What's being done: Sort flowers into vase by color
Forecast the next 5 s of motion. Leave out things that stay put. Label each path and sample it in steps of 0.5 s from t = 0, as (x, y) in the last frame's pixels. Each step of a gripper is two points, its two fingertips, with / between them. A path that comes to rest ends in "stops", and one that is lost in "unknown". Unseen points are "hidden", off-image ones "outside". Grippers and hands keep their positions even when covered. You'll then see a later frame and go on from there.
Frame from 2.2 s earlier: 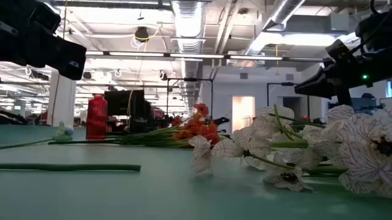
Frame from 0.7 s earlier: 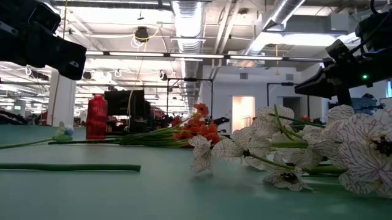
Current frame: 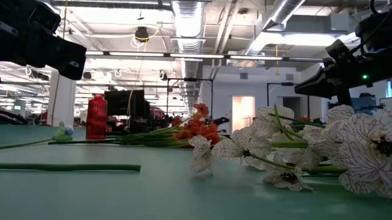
white flower bunch: hidden hidden hidden hidden hidden hidden hidden (282, 113) (276, 58) (267, 28) (260, 40)
robot's left gripper: (82, 52)/(82, 52) (97, 35)/(97, 35) (112, 34)/(112, 34) (132, 50)/(132, 49) (135, 56)/(132, 52) (138, 47)/(132, 43) (141, 56)/(135, 54) (141, 55)/(132, 53) (140, 54)/(131, 51) (140, 55)/(134, 53) (140, 58)/(135, 57)
robot's right gripper: (295, 93)/(295, 90) (295, 92)/(295, 90) (291, 70)/(291, 70) (283, 67)/(283, 70) (338, 89)/(341, 92) (383, 125)/outside outside (352, 149)/(352, 149) (276, 55)/(277, 56) (270, 45)/(270, 45) (260, 60)/(260, 60)

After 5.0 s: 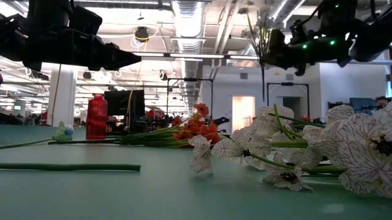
white flower bunch: (260, 40) (259, 43) (258, 45) (255, 61) (251, 74) (249, 78) stops
white flower bunch: (309, 150) (309, 150) (309, 150) (309, 150) (309, 150) (309, 150) (309, 150) (309, 150) (309, 149) (301, 129) (281, 85)
robot's left gripper: (140, 58)/(135, 57) (140, 61)/(134, 60) (140, 65)/(133, 64) (139, 65)/(133, 64) (138, 69)/(132, 67) (137, 73)/(130, 69) (131, 70)/(119, 63) (115, 79)/(97, 72) (112, 77)/(93, 70) (119, 62)/(101, 55) (121, 60)/(105, 54)
robot's right gripper: (260, 60)/(260, 60) (257, 69)/(257, 69) (259, 67)/(259, 67) (255, 82)/(257, 82) (263, 85)/(271, 89) (258, 67)/(263, 77) (252, 76)/(256, 90) (291, 60)/(289, 88) outside outside (332, 72)/(329, 76)

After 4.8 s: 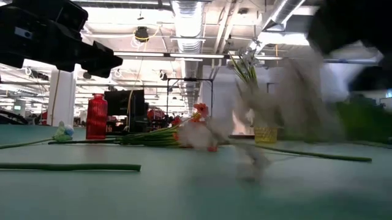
white flower bunch: (294, 113) (262, 43) (260, 13) (272, 22) (270, 39) (269, 48) (270, 54) (271, 60) (267, 66) (272, 69) (274, 70)
robot's left gripper: (121, 61)/(104, 55) (122, 57)/(106, 51) (124, 57)/(109, 50) stops
robot's right gripper: outside (247, 15)/(247, 16) (254, 37)/(255, 37) (273, 42)/(274, 43) (264, 61)/(265, 62) (263, 64)/(264, 65) (267, 70)/(268, 71) (267, 73)/(270, 75) (258, 79)/(269, 85) (274, 68)/(285, 73) (276, 41)/(286, 51)

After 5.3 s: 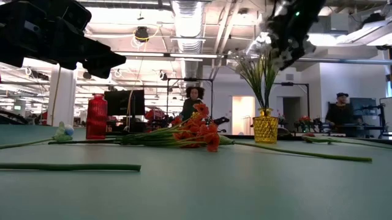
long-stemmed pale blue flower: (287, 151) (287, 151) (287, 151) (287, 151) (287, 151) (287, 151) (287, 151) (287, 151) (281, 124) (286, 41) (309, 11)
robot's left gripper: (124, 59)/(110, 51) (124, 60)/(110, 53) (124, 60)/(110, 53) (124, 60)/(110, 53) (124, 60)/(110, 53) (120, 74)/(105, 66) (120, 74)/(106, 66) (120, 75)/(105, 66) (120, 75)/(105, 66) (118, 78)/(104, 70) (118, 79)/(105, 71)
robot's right gripper: (266, 67)/(278, 71) (263, 44)/(275, 49) (257, 1)/(269, 14) outside (264, 66)/(282, 69) (240, 119)/(258, 117) (237, 140)/(256, 138) (245, 154)/(263, 154) (254, 140)/(255, 140) (260, 30)/(260, 31) outside

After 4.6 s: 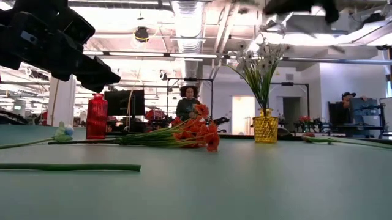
long-stemmed pale blue flower: (288, 21) (313, 15) (328, 33) (326, 52) (314, 62) (311, 51) (294, 55) (286, 44) (293, 18) (303, 4) (301, 4)
robot's left gripper: (118, 79)/(104, 71) (119, 79)/(105, 71) (120, 78)/(108, 70) (130, 70)/(123, 62) (126, 78)/(118, 70) (123, 87)/(116, 79) (128, 82)/(124, 75) (129, 81)/(124, 74) (132, 35)/(122, 22) outside outside
robot's right gripper: (264, 12)/(264, 13) outside (318, 36)/(319, 37) (328, 59)/(329, 59) (306, 62)/(307, 62) (312, 40)/(313, 40) (295, 52)/(295, 52) (274, 45)/(274, 46) outside outside outside

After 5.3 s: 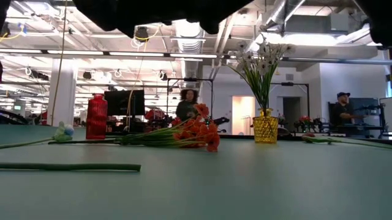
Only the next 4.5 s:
long-stemmed pale blue flower: (286, 6) (270, 10) (252, 12) (251, 15) (251, 18) (244, 22) (237, 26) (245, 35) (288, 45) (314, 47)
robot's left gripper: outside outside outside outside outside (239, 19)/(239, 19) (238, 25)/(238, 25) (239, 27)/(237, 24) (209, 30)/(205, 28) (206, 38)/(205, 34)
robot's right gripper: outside outside outside outside outside outside outside outside (295, 22)/(295, 22) (311, 40)/(312, 41)

